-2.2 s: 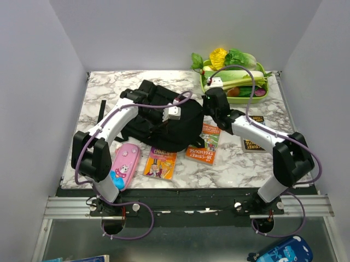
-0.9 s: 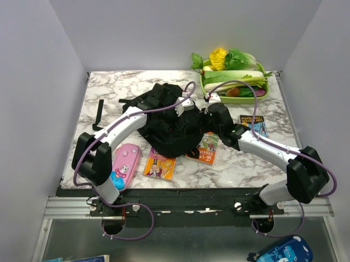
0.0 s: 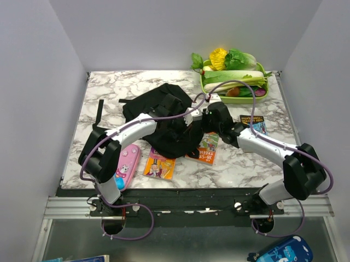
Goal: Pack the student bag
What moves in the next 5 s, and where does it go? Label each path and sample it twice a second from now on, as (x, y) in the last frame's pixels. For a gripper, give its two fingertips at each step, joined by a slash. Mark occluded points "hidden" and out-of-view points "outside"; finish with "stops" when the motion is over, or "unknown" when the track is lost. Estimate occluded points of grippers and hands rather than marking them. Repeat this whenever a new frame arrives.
black backpack: (165, 120) (164, 120) (163, 121) (165, 120) (165, 120) (166, 119) (164, 118) (158, 112) (152, 108) stops
robot's left gripper: (190, 140)/(190, 140) (189, 146)/(189, 146) (187, 149)/(187, 149) (181, 126)/(182, 141) (161, 136)/(162, 149) (163, 132)/(165, 140) (161, 119)/(161, 119) (154, 105)/(154, 105) (144, 100)/(144, 100) stops
robot's right gripper: (202, 123)/(202, 123) (199, 109)/(199, 109) (193, 101)/(193, 101) (193, 98)/(196, 98) (193, 106)/(204, 105) (192, 126)/(202, 125) (189, 131)/(195, 130) (189, 133)/(194, 133) (193, 120)/(202, 119) (197, 126)/(212, 127) (194, 135)/(205, 136)

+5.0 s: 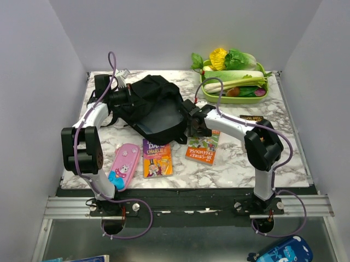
black backpack: (150, 109) (150, 110) (150, 110) (150, 110) (150, 110) (149, 111) (149, 111) (149, 111) (148, 115) (149, 120) (149, 122)
orange 78-Storey Treehouse book: (203, 144) (203, 144) (204, 144) (205, 145) (210, 148) (205, 145) (191, 135) (176, 126) (167, 128) (168, 134) (167, 131)
robot's left gripper: (145, 101)/(145, 101) (146, 106)/(146, 106) (146, 107)/(146, 107) (146, 107)/(146, 107) (146, 107)/(146, 107) (145, 108)/(145, 108) (145, 109)/(145, 109) (145, 109)/(145, 109) (145, 109)/(145, 109) (147, 110)/(147, 110) (150, 116)/(150, 116)
robot's right gripper: (194, 136)/(206, 136) (193, 136)/(205, 136) (190, 138)/(204, 138) (192, 139)/(203, 139) (202, 142)/(202, 142) (204, 134)/(204, 134) (194, 107)/(194, 107) (177, 103)/(177, 103) (162, 118)/(162, 118) (165, 124)/(165, 124) (157, 124)/(166, 114)

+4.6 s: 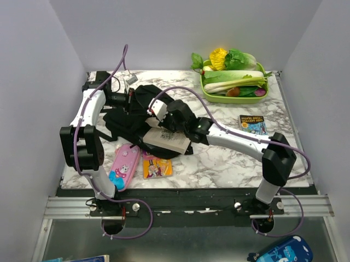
orange 78-Storey Treehouse book: (168, 136) (167, 129) (168, 128) (167, 127) (162, 127) (160, 126) (158, 125) stops
black and blue Treehouse book: (254, 134) (254, 134) (254, 134) (254, 134) (254, 134) (254, 134) (254, 134) (255, 134) (259, 135) (220, 129) (204, 135)
robot's right gripper: (165, 119)/(165, 119) (157, 127)/(170, 114) (187, 122)/(187, 122) (190, 133)/(190, 133) (176, 135)/(176, 135) (179, 120)/(195, 118) (231, 124)/(248, 126) (242, 133)/(254, 134) (247, 132)/(247, 132) (223, 122)/(223, 122) (208, 109)/(208, 109)

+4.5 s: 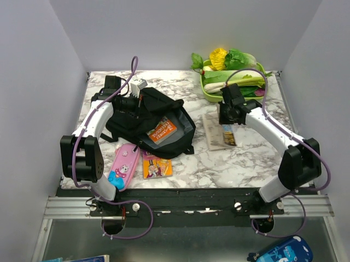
black and blue Treehouse book: (219, 129) (204, 135) (188, 141) (175, 144) (170, 136) (166, 135) (166, 134) (165, 133) (158, 128) stops
robot's right gripper: (222, 122)/(222, 122) (208, 109)/(208, 109) (204, 109)/(204, 109) (178, 131)/(178, 131) (165, 130)/(165, 130) (160, 144)/(163, 140) (182, 129)/(182, 129) (188, 146)/(188, 146) (167, 137)/(167, 137) (167, 145)/(177, 139) (169, 175)/(176, 169)

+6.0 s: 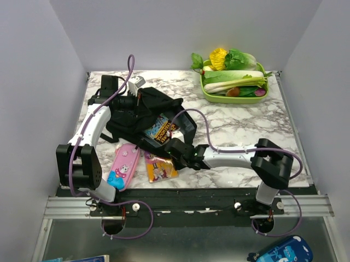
purple and orange Roald Dahl book: (160, 162) (179, 174) (180, 174) (178, 175) (178, 179) (179, 167) (180, 140) (179, 136) (170, 135) (164, 135) (164, 135)
robot's right gripper: (174, 164)/(174, 164) (208, 163)/(208, 163) (184, 167)/(199, 159) (177, 168)/(188, 160) (182, 164)/(182, 164) (193, 166)/(193, 166) (188, 130)/(188, 130) (188, 127)/(188, 127) (168, 119)/(168, 119) (180, 125)/(181, 125) (180, 150)/(180, 150)

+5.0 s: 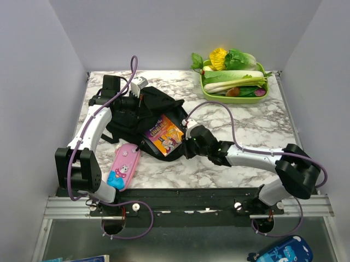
black and blue Treehouse book: hidden hidden (156, 132) (153, 130) (150, 127) (152, 125) stops
purple and orange Roald Dahl book: (164, 135) (156, 128) (151, 123) (149, 121) (146, 118) stops
pink pencil case: (124, 166) (124, 166) (124, 166) (124, 166) (124, 166) (124, 166) (124, 166) (126, 167) (134, 169) (139, 170) (139, 170)
robot's right gripper: (179, 150)/(179, 150) (162, 135)/(162, 135) (169, 137)/(169, 137) (168, 141)/(168, 141) (160, 139)/(165, 137) (135, 159)/(138, 152) (117, 161)/(119, 153) (112, 169)/(112, 161) (129, 167)/(129, 164) (129, 160)/(130, 154) (123, 173)/(123, 165)

